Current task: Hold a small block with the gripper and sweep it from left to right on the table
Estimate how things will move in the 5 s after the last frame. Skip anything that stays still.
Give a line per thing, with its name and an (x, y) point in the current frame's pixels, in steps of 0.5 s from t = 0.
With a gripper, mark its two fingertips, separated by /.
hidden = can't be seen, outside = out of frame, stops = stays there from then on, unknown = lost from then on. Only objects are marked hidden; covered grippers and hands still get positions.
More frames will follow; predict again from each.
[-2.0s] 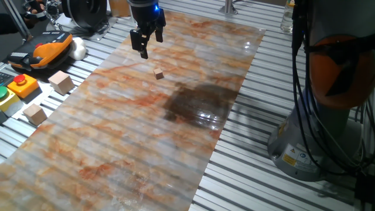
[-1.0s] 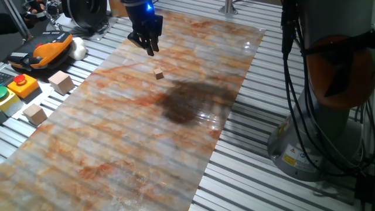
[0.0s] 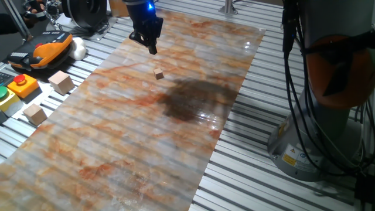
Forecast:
gripper: (153, 52)/(153, 52) (154, 52)/(154, 52) (153, 52)/(153, 52) (154, 52)/(154, 52) (153, 52)/(153, 52) (153, 52)/(153, 52) (152, 53)/(154, 51) (148, 54)/(157, 48) (150, 51)/(159, 44) (153, 49)/(158, 45) (155, 48)/(156, 47)

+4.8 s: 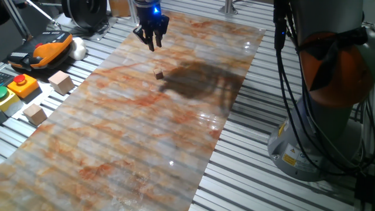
gripper: (152, 49)/(159, 46) (155, 48)/(155, 48) (156, 47)/(156, 47) (152, 50)/(158, 47) (147, 55)/(160, 48) (148, 61)/(162, 54) (149, 67)/(164, 61) stops

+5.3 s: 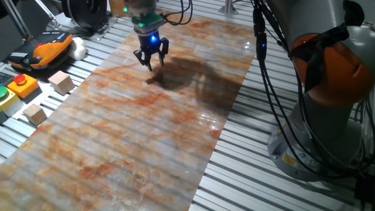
gripper: (151, 68)/(161, 63) (151, 70)/(161, 65) (151, 74)/(162, 69) (151, 74)/(162, 69) (151, 74)/(161, 70) (153, 74)/(160, 71) (154, 74)/(159, 71) (154, 74)/(159, 71) (153, 75)/(159, 72) stops

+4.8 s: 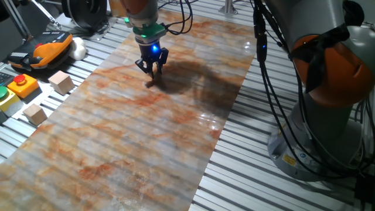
small wooden block: (157, 77) (157, 79) (156, 80) (156, 82) (155, 83) stops
gripper: (153, 77)/(159, 74) (153, 79)/(159, 76) (152, 79)/(158, 76) (152, 80)/(158, 77) (151, 82)/(157, 79) stops

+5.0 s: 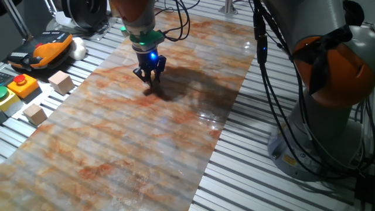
gripper: (151, 85)/(157, 81) (151, 85)/(157, 81) (151, 85)/(157, 81) (151, 85)/(157, 81) (151, 85)/(156, 82) (149, 85)/(154, 82) (148, 86)/(154, 83) (147, 87)/(153, 83) (146, 88)/(152, 84) stops

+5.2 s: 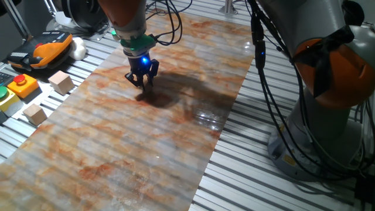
small wooden block: (148, 89) (147, 91) (146, 91) (145, 93) (144, 94) (143, 96) (142, 97) (141, 98) (140, 99) stops
gripper: (144, 89)/(150, 86) (143, 90)/(149, 87) (142, 92)/(148, 88) (141, 93)/(147, 90) (139, 94)/(146, 90) (138, 95)/(145, 92) (137, 96)/(144, 93) (137, 97)/(143, 94) (136, 99)/(142, 96) stops

